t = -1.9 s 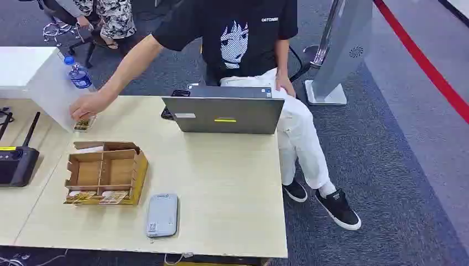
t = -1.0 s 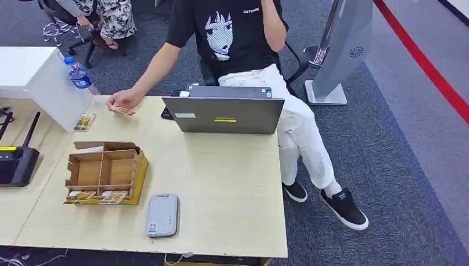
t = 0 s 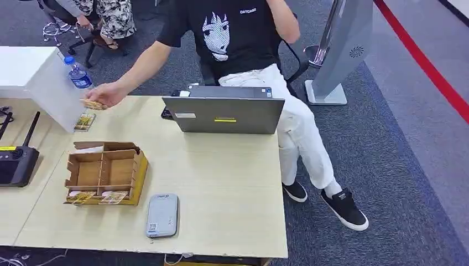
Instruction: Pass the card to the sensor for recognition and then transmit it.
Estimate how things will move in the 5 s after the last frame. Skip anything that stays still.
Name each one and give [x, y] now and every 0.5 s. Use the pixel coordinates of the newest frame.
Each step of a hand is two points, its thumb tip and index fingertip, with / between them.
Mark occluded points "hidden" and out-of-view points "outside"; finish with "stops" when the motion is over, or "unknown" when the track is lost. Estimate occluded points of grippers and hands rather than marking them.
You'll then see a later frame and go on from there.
yellow printed card: [92, 104] [46, 109] [81, 124] [98, 125] [117, 148] [136, 172] [155, 195] [159, 204] [158, 206] [154, 195] [151, 184]
robot hand: outside outside [75, 137]/[36, 79] [97, 134]/[100, 115] [116, 156]/[119, 141] [135, 178]/[139, 166] [153, 200]/[159, 191] [157, 206]/[162, 198] [156, 209]/[161, 201] [153, 198]/[157, 190] [149, 187]/[153, 180]
human hand on the left: [85, 98]/[86, 104] [56, 101]/[53, 100] [87, 112]/[80, 117] [108, 113]/[103, 115] [145, 92]/[140, 96] [181, 71]/[177, 77] [218, 50]/[215, 57] [210, 67]/[201, 75] [216, 63]/[222, 67] [195, 59]/[195, 64] [173, 55]/[168, 61]
human hand on the right: outside outside outside outside outside outside [221, 57]/[218, 63] [234, 47]/[213, 62] [234, 50]/[216, 65] [230, 64]/[221, 75] [226, 78]/[227, 85]

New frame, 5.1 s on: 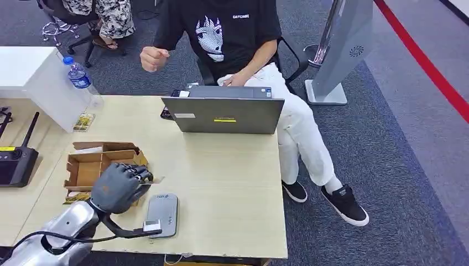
yellow printed card: [150, 181] [123, 149] [125, 135] [124, 135] [123, 112] [126, 106] [131, 109] stops
robot hand: [149, 185]/[152, 178] [130, 151]/[130, 143] [121, 140]/[121, 133] [122, 140]/[121, 133] [133, 162]/[125, 129] [133, 189]/[132, 146] [119, 225]/[129, 182] [116, 223]/[124, 183] [111, 221]/[116, 179] [110, 222]/[112, 179] [111, 217]/[109, 176]
human hand on the left: [169, 54]/[163, 60] [111, 122]/[127, 134] [121, 128]/[128, 140] [122, 128]/[126, 136] [117, 109]/[115, 115] [120, 107]/[113, 111] [129, 115]/[122, 115] [130, 116]/[122, 117] [130, 118]/[123, 118] [131, 119]/[124, 119] [134, 119]/[126, 120]

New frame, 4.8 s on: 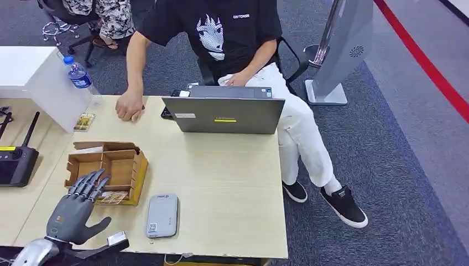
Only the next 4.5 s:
yellow printed card: [114, 197] [114, 197] [114, 197] [114, 195] [114, 193] [115, 161] [109, 126] [120, 115] [122, 110] [121, 108]
robot hand: [111, 218]/[108, 178] [112, 214]/[110, 174] [114, 208]/[114, 177] [113, 200]/[116, 187] [113, 196]/[115, 190] [113, 163]/[111, 157] [111, 129]/[114, 122] [114, 130]/[117, 112] [92, 153]/[54, 122] [75, 170]/[7, 130]
human hand on the left: [133, 119]/[126, 120] [134, 120]/[127, 120] [133, 120]/[126, 119] [131, 130]/[118, 136] [130, 134]/[114, 148] [131, 133]/[114, 146] [130, 132]/[117, 125] [133, 124]/[118, 115] [122, 112]/[112, 109] [114, 104]/[107, 107]
human hand on the right: [226, 82]/[229, 87] [227, 82]/[230, 87] [227, 82]/[230, 87] [227, 82]/[230, 87] [227, 82]/[230, 87] [227, 82]/[230, 87] [227, 82]/[230, 87] [227, 82]/[230, 87] [232, 41]/[230, 38] [237, 10]/[231, 1]

